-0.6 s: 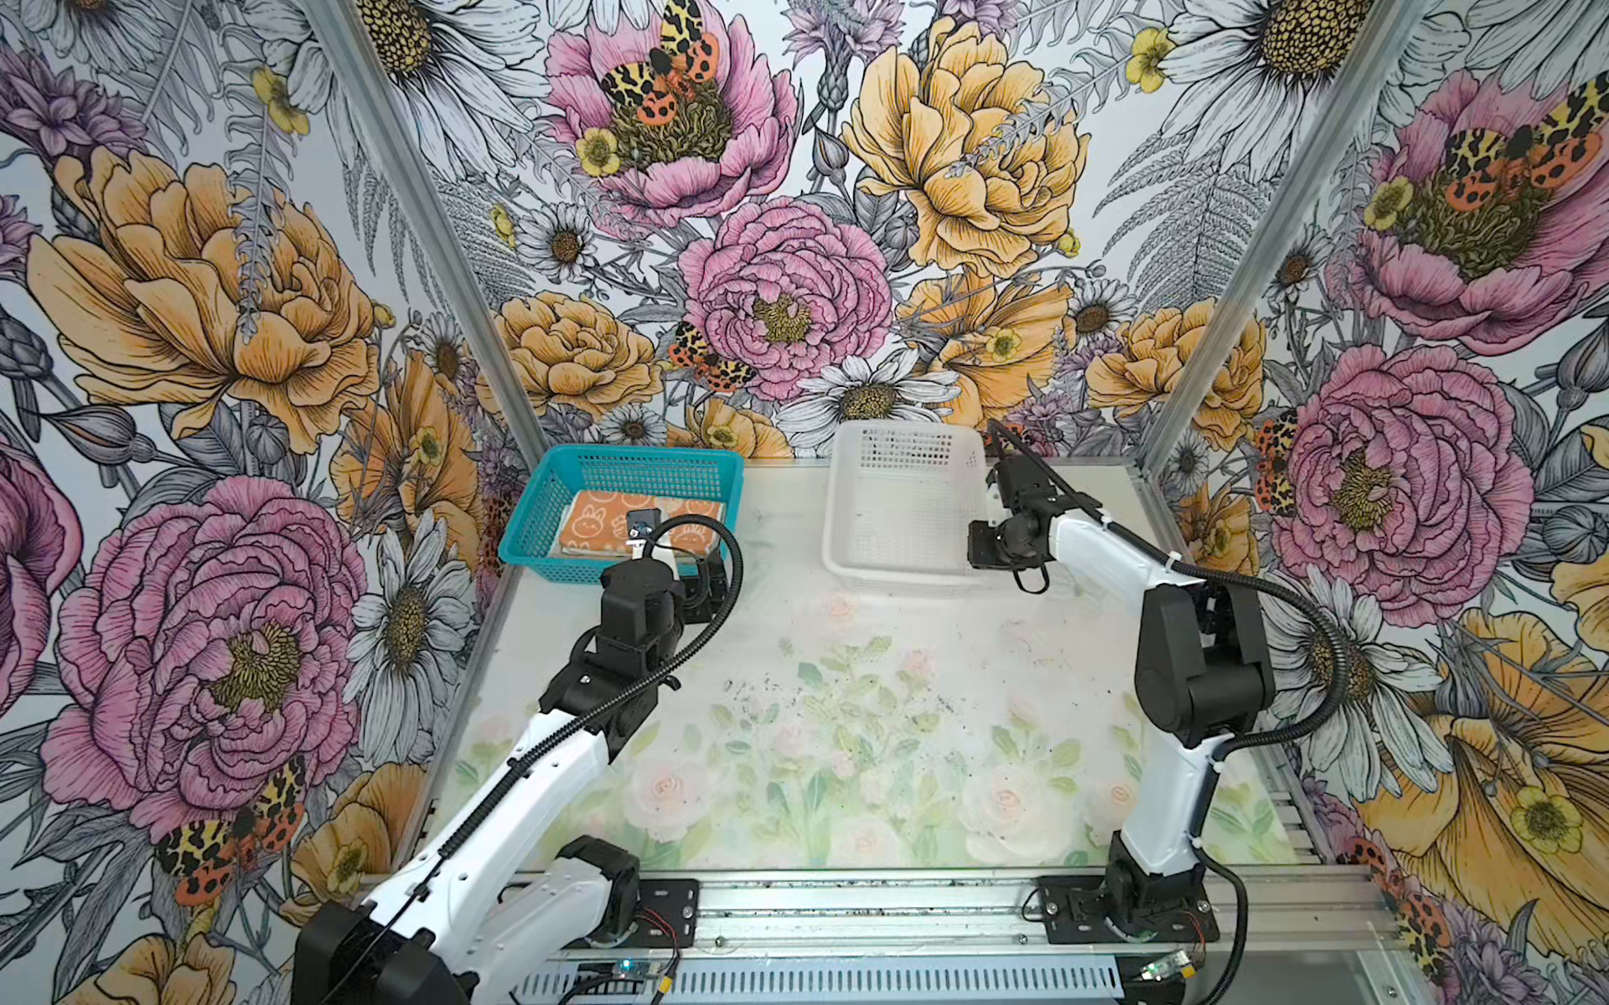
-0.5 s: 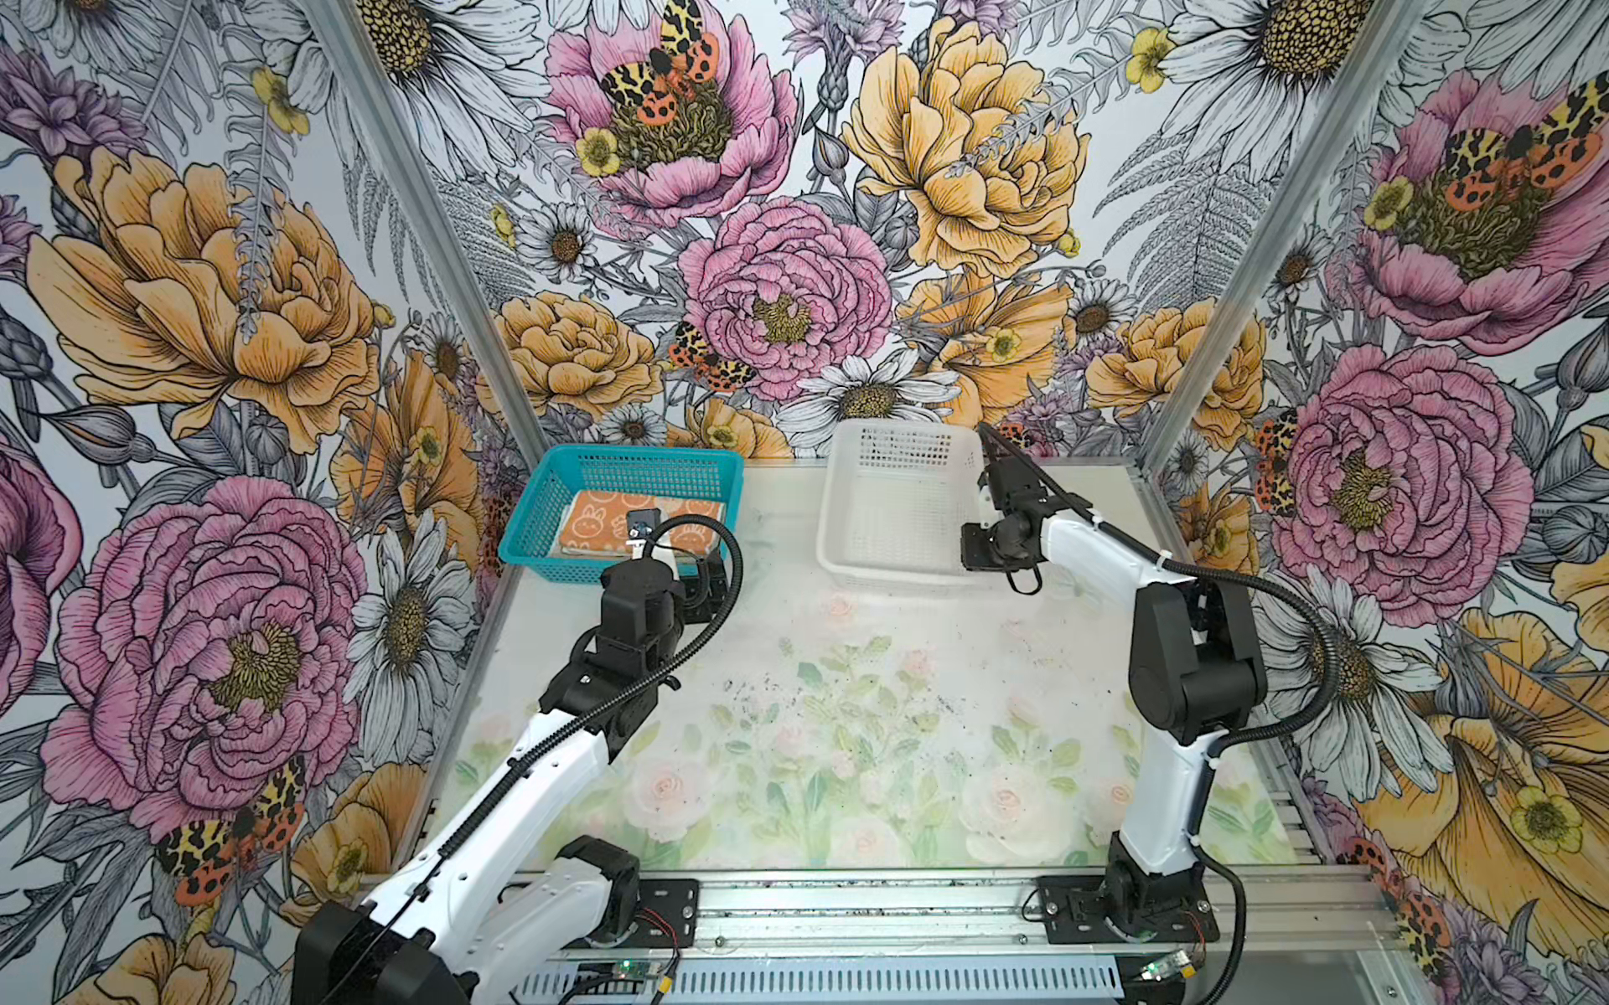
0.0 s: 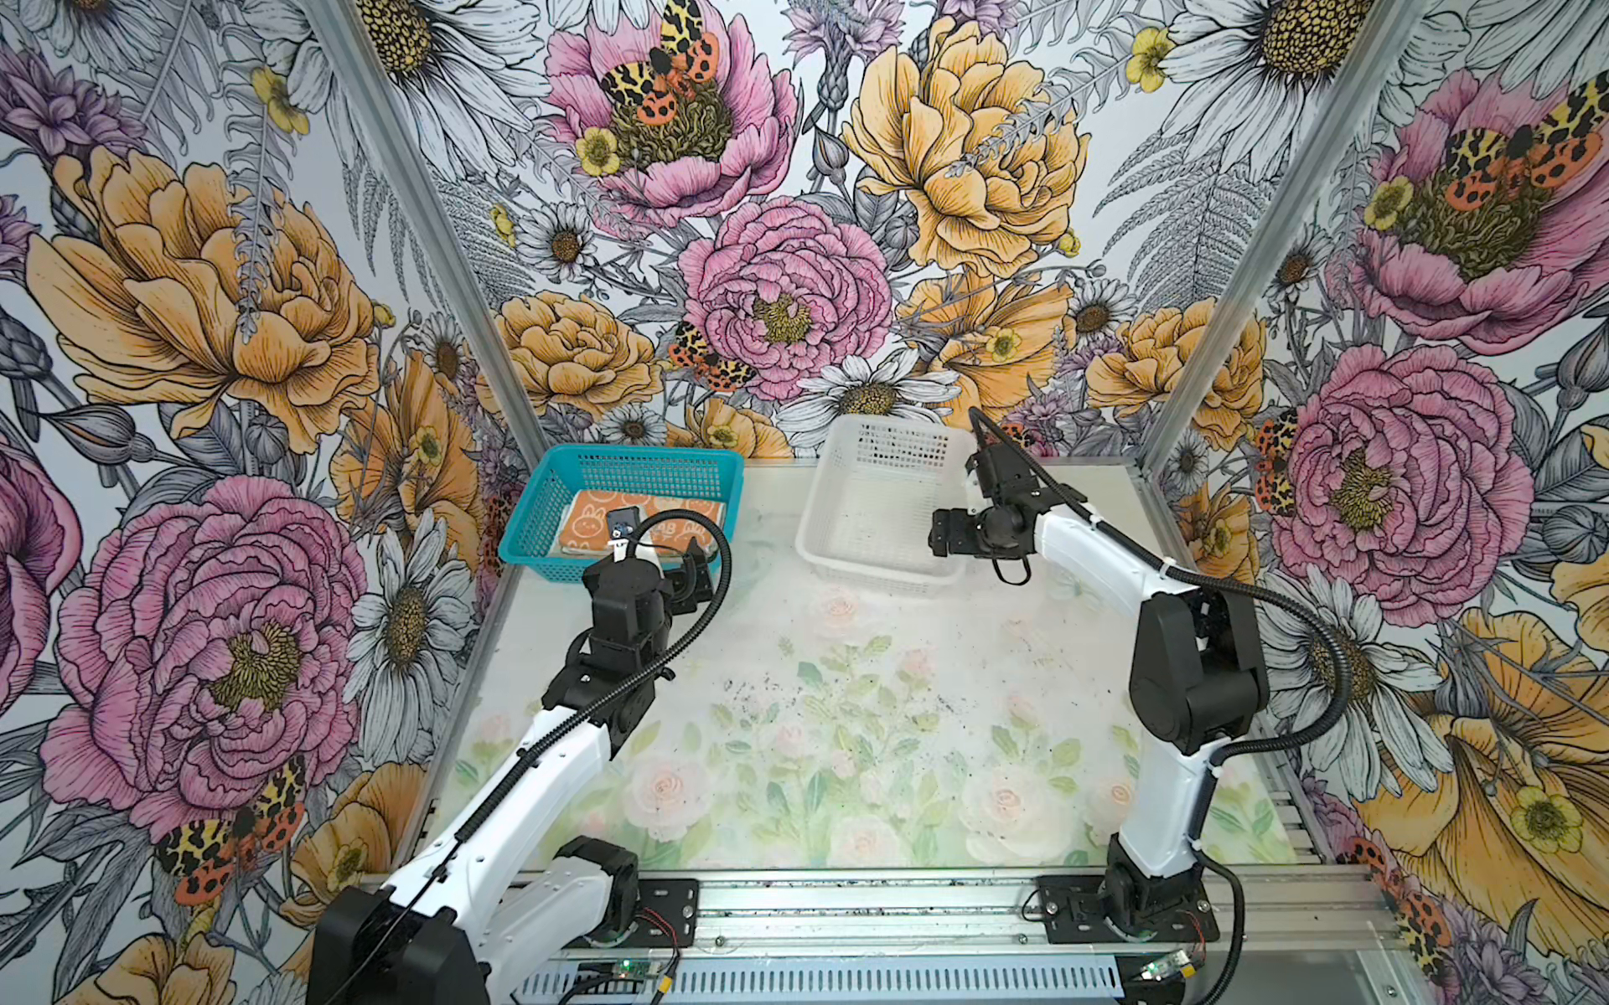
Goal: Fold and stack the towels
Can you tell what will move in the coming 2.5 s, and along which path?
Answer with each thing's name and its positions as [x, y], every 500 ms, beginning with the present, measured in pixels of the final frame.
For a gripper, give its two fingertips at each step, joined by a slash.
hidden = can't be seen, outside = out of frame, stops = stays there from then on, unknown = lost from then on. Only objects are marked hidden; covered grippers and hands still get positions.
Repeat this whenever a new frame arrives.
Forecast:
left gripper: [611, 550]/[694, 543] [561, 603]/[649, 583] [581, 598]/[661, 585] stops
right gripper: [933, 548]/[935, 515] [1023, 560]/[1031, 525] [1053, 653]/[1063, 621] [1053, 595]/[1131, 598] stops

